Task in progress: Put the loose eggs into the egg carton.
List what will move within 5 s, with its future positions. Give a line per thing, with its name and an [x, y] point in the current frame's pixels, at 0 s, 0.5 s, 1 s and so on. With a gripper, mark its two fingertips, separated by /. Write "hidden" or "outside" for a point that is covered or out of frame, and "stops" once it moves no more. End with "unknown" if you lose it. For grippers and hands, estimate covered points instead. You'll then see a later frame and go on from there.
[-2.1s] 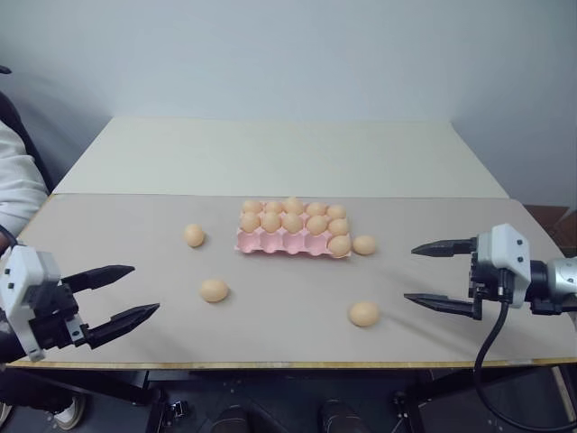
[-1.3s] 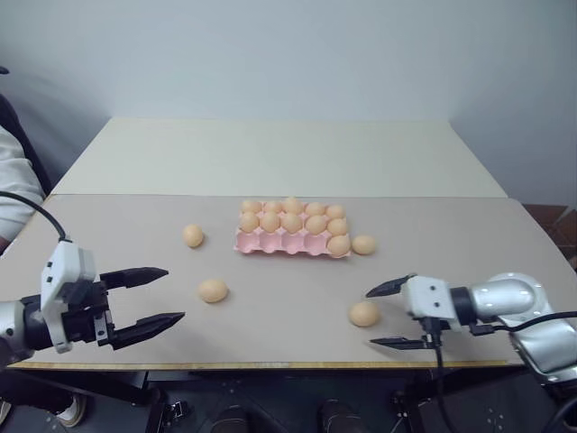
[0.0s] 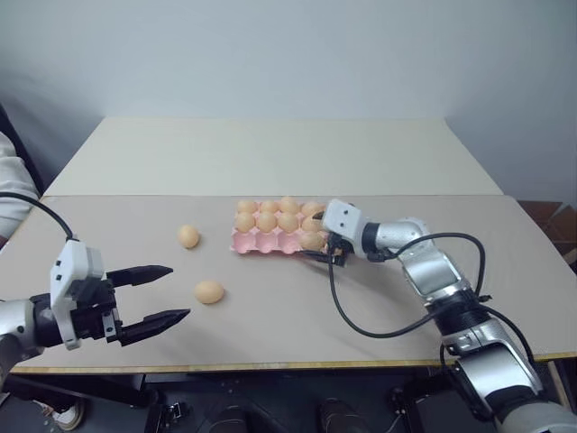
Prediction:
light brown egg: hidden [360, 244] [358, 244] [360, 244] [343, 238] [312, 229] [286, 225] [284, 241] [285, 241] [287, 241] [290, 241]
left gripper: [174, 270]/[191, 310] [141, 270]/[161, 307] [133, 275]/[154, 312] [142, 273]/[162, 311] [146, 271]/[166, 310] [148, 269]/[167, 307] [149, 267]/[169, 305] [147, 268]/[167, 307] [133, 275]/[156, 311] [138, 276]/[158, 312] [176, 273]/[192, 300]
right gripper: [312, 217]/[297, 252] [390, 242]/[380, 282] [425, 262]/[413, 304] [386, 236]/[374, 271] [349, 225]/[338, 252] [317, 218]/[308, 240] [291, 213]/[283, 234] [307, 220]/[298, 256] [386, 250]/[381, 293] [400, 259]/[395, 304] [398, 255]/[392, 300]

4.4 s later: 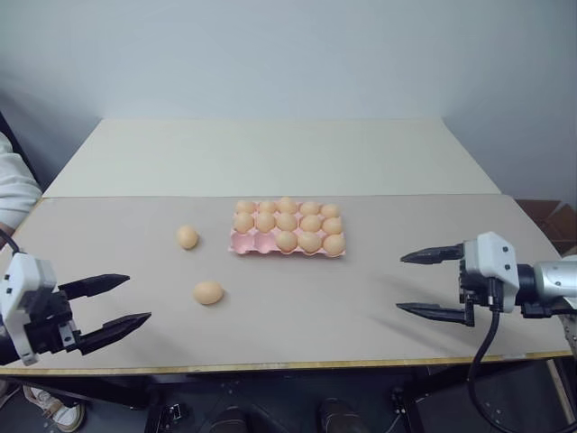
light brown egg: [208, 292] [211, 287] [213, 282] [250, 244] [270, 232] [271, 239] stops
light brown egg: [187, 237] [190, 236] [194, 235] [195, 235] [195, 235] hidden [195, 235] [195, 235] [195, 235] [198, 235] [217, 236]
left gripper: [130, 277]/[151, 314] [168, 273]/[185, 302] [207, 270]/[219, 290] [250, 236]/[264, 252] [262, 212]/[279, 231] [225, 205]/[248, 234] [146, 245]/[172, 276] [142, 253]/[172, 276] [168, 238]/[200, 248] [186, 228]/[218, 232] [196, 220]/[226, 231]
right gripper: [400, 260]/[396, 305] [398, 256]/[393, 301] [396, 252]/[390, 298] [393, 249]/[386, 294] [393, 250]/[384, 296] [396, 248]/[385, 294] [398, 238]/[387, 282] [398, 237]/[388, 281] [393, 238]/[383, 282] stops

